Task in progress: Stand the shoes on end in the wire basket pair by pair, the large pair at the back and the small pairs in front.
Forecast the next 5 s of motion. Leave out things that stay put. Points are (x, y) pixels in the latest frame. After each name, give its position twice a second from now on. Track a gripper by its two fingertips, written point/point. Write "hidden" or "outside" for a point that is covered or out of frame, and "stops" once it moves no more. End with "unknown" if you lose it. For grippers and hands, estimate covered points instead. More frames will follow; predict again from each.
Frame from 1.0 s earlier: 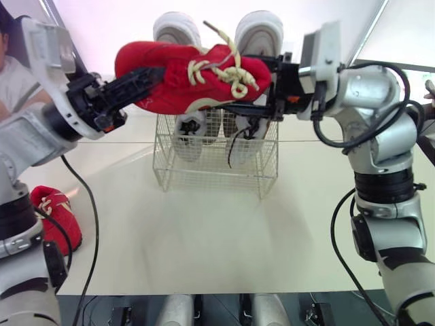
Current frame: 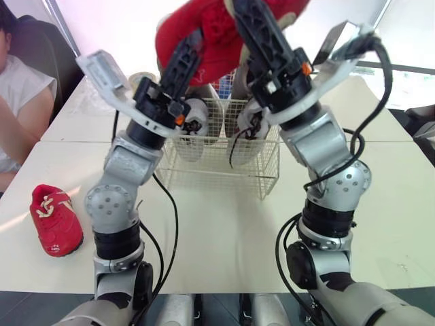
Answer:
small red shoe: (226, 31) (252, 33) (275, 60) (262, 129) (259, 152) (259, 157) (254, 158) stops
small red shoe: (56, 221) (56, 221) (55, 223) (55, 223) (55, 223) (55, 223) (46, 230) (46, 230) (46, 230) (44, 230) (54, 182)
left gripper: (201, 29)/(196, 34) (200, 67)/(188, 66) (195, 116)/(177, 108) (199, 190)/(183, 172) (196, 200)/(181, 181) (187, 197)/(173, 179) (82, 135)/(46, 128) (7, 222)/(2, 219) (29, 223)/(21, 227) (41, 224)/(31, 227) (49, 177)/(40, 176)
right gripper: (235, 0)/(233, 15) (260, 0)/(258, 15) (271, 44)/(275, 44) (251, 132)/(261, 112) (247, 156)/(252, 127) (268, 148)/(271, 109) (264, 194)/(233, 138) (258, 225)/(229, 179) (255, 220)/(229, 175) (254, 217)/(230, 172) (255, 207)/(234, 162)

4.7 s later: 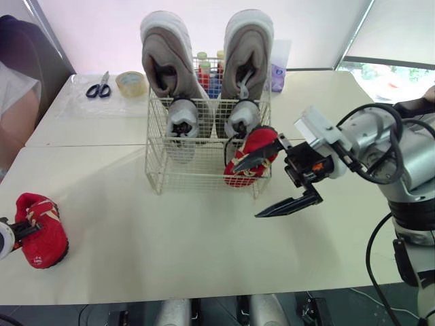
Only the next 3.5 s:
small red shoe: (251, 157) (252, 158) (254, 158) (258, 158) stops
small red shoe: (42, 231) (61, 149) (80, 67) (149, 90) (174, 120) (178, 120) (181, 129) (183, 146)
left gripper: (42, 225)/(33, 224) (54, 144)/(46, 144) (66, 62)/(58, 64) (137, 84)/(128, 88) (164, 118)/(154, 118) (170, 116)/(159, 117) (172, 126)/(161, 128) (176, 148)/(159, 145)
right gripper: (254, 216)/(232, 170) (255, 201)/(236, 157) (256, 185)/(240, 143) (264, 175)/(255, 137) (263, 183)/(256, 148) (269, 202)/(263, 170) (269, 205)/(264, 175) (266, 204)/(263, 175)

